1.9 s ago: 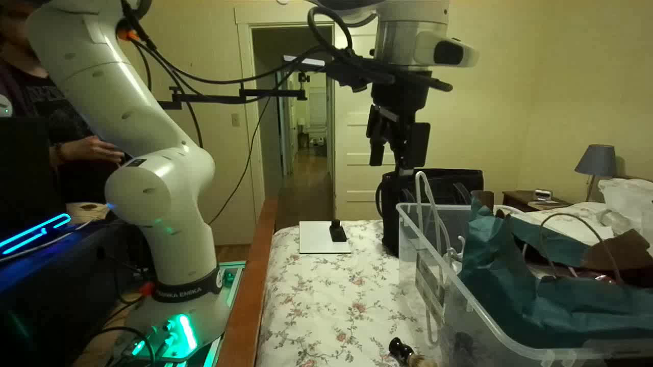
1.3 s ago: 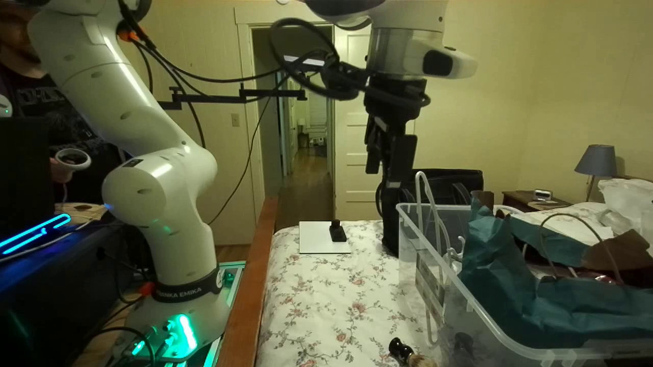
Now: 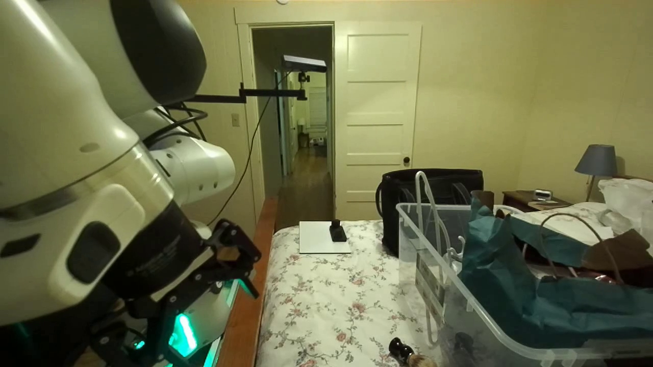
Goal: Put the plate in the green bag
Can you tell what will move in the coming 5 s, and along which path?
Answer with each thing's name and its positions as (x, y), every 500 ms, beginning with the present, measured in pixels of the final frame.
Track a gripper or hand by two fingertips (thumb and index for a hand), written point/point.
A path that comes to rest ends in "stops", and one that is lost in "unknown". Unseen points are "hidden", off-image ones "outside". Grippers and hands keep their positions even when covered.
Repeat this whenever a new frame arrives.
white paper plate: hidden hidden hidden hidden hidden hidden hidden hidden hidden (269, 353) (288, 307)
gripper: (182, 364)/(247, 300) outside/(256, 365) outside outside outside outside outside outside outside outside (252, 278)/(252, 277)

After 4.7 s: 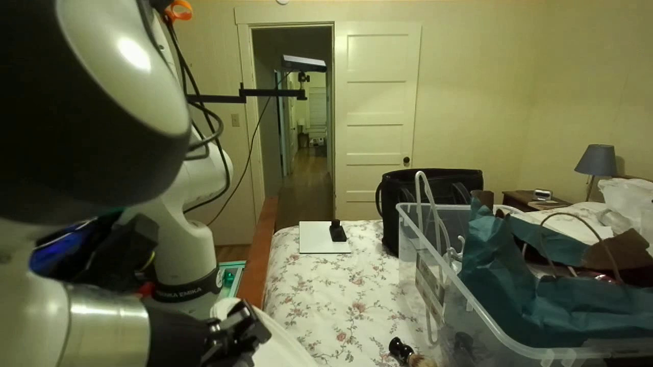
white paper plate: (269, 353) (298, 285) (326, 217) (365, 176) (418, 154) (478, 134) (562, 147) (565, 178) (565, 196) (577, 210) (587, 215)
operator's hand: outside outside (117, 148)/(126, 155) (110, 148)/(119, 156) (111, 151)/(119, 158) (121, 156)/(129, 161) (123, 160)/(132, 166) (127, 160)/(136, 167) (129, 159)/(139, 167) (135, 158)/(144, 166) (128, 139)/(136, 148)
gripper: outside (258, 249)/(258, 249) (297, 197)/(297, 197) (356, 148)/(356, 148) (366, 149)/(366, 149) (435, 119)/(435, 119) (500, 132)/(500, 132) (520, 153)/(520, 153) (544, 160)/(544, 160) (579, 164)/(579, 164) (594, 160)/(581, 140)

